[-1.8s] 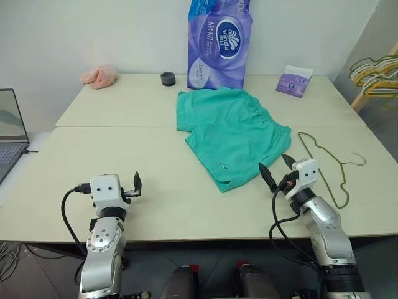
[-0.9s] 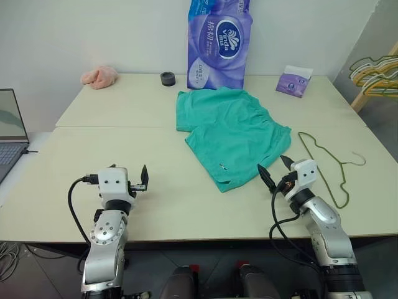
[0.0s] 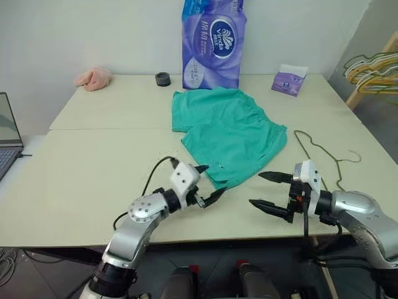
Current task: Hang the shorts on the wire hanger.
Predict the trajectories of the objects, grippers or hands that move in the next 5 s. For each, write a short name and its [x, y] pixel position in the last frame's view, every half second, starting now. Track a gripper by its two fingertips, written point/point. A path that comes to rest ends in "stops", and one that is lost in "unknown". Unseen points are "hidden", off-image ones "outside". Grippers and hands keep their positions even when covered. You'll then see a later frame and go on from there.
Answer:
teal shorts: [228, 135] [224, 135] [219, 129] [211, 123] [203, 119] [192, 131] [197, 163] [202, 189] [202, 200] stops
green wire hanger: [326, 164] [323, 163] [321, 162] [319, 161] [318, 160] [318, 160] [319, 161] [321, 162] [322, 163] [323, 163] [320, 162]
left gripper: [209, 166]/[227, 188] [224, 181]/[232, 192] [208, 169]/[212, 174] [188, 148]/[190, 151] [173, 138]/[174, 141] [158, 171]/[159, 173] [149, 214]/[150, 216] [142, 251]/[144, 253] [141, 264]/[140, 276] [163, 221]/[166, 243] [193, 172]/[200, 195]
right gripper: [249, 200]/[258, 174] [252, 199]/[262, 173] [262, 178]/[273, 154] [256, 160]/[266, 137] [243, 144]/[247, 133] [238, 143]/[239, 140] [252, 189]/[253, 186] [264, 225]/[265, 222] [269, 241]/[265, 229] [255, 213]/[253, 186] [284, 174]/[298, 154]

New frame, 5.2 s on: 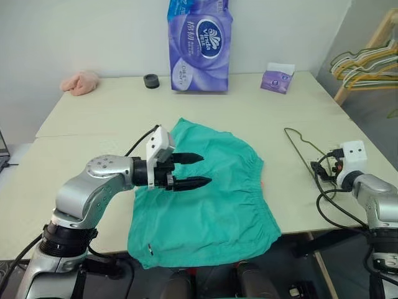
teal shorts: [201, 199] [196, 201] stops
green wire hanger: [317, 161] [309, 159] [298, 159] [258, 141] [225, 139] [211, 143] [212, 148] [216, 155] [221, 158] [224, 161] [259, 169]
left gripper: [205, 158]/[212, 180] [208, 152]/[215, 176] [187, 141]/[198, 162] [172, 134]/[183, 151] [173, 148]/[182, 163] [177, 160]/[183, 171] [178, 174]/[180, 177] [178, 174]/[179, 177] [180, 174]/[182, 177] [183, 173]/[184, 175] [165, 133]/[172, 143]
right gripper: [310, 163]/[331, 152] [314, 162]/[330, 154] [307, 161]/[310, 159] [268, 137]/[269, 134] [237, 129]/[237, 126] [224, 131]/[224, 129] [226, 139]/[227, 134] [246, 157]/[250, 142] [248, 174]/[248, 162] [249, 176]/[250, 173] [275, 199]/[277, 196]

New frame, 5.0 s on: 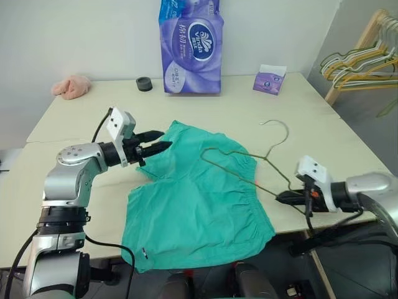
teal shorts: [195, 201] [194, 202] [194, 202] [194, 202] [193, 202] [189, 201] [186, 202] [184, 203] [184, 204] stops
green wire hanger: [259, 169] [307, 197] [300, 194] [281, 186] [255, 166] [235, 154] [224, 157] [218, 160] [217, 162] [216, 164] [215, 160]
left gripper: [165, 133]/[172, 143] [180, 157]/[185, 169] [181, 157]/[185, 169] [176, 154]/[181, 167] [172, 145]/[180, 159] [167, 109]/[181, 131] [180, 130]/[183, 158] [184, 146]/[183, 170] [184, 160]/[185, 172] [184, 172]/[186, 174] [183, 170]/[186, 172]
right gripper: [275, 199]/[277, 196] [306, 240]/[307, 237] [299, 235]/[300, 232] [284, 226]/[285, 223] [256, 200]/[258, 197] [245, 187]/[246, 185] [242, 187]/[243, 184] [246, 185]/[247, 179] [259, 183]/[259, 171] [288, 178]/[290, 155] [264, 217]/[273, 196]

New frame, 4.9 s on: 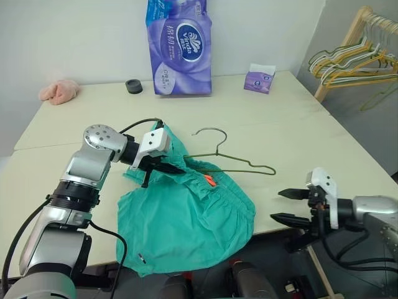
teal shorts: [182, 206] [183, 205] [182, 204] [201, 202] [205, 203] [205, 203] [207, 202] [208, 203] stops
green wire hanger: [215, 161] [215, 159] [215, 152] [212, 144] [205, 155] [205, 165] [208, 169] [211, 171] [213, 171] [216, 169] [219, 169]
left gripper: [183, 170]/[186, 173] [183, 169]/[186, 171] [183, 164]/[185, 166] [178, 165]/[180, 168] [171, 172]/[173, 174] [170, 176]/[172, 179] [174, 179]/[176, 181] [177, 180]/[178, 182] [180, 180]/[182, 182] [179, 171]/[181, 176] [174, 161]/[176, 168]
right gripper: [270, 216]/[278, 193] [240, 224]/[254, 207] [241, 216]/[242, 213] [263, 181]/[265, 179] [268, 174]/[269, 172] [258, 169]/[260, 164] [256, 178]/[260, 165] [253, 188]/[258, 173] [245, 186]/[248, 180] [246, 186]/[248, 183] [250, 188]/[252, 186]

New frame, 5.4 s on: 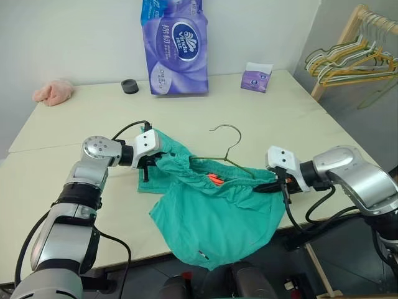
teal shorts: [212, 202] [216, 202] [239, 197] [276, 189] [313, 181] [340, 168] [358, 164] [372, 161] [367, 155] [362, 149] [375, 178]
green wire hanger: [221, 168] [230, 169] [262, 166] [313, 160] [364, 154] hidden hidden hidden hidden hidden hidden
left gripper: [170, 153]/[172, 162] [169, 151]/[171, 165] [189, 148]/[192, 165] [221, 145]/[225, 165] [253, 142]/[257, 164] [281, 120]/[289, 152] [306, 102]/[317, 137] [330, 87]/[343, 126] [327, 87]/[340, 125] [325, 87]/[336, 123] [234, 107]/[255, 127]
right gripper: [252, 190]/[254, 188] [259, 193]/[261, 191] [282, 192]/[284, 190] [320, 190]/[322, 187] [357, 187]/[359, 184] outside outside outside outside outside outside

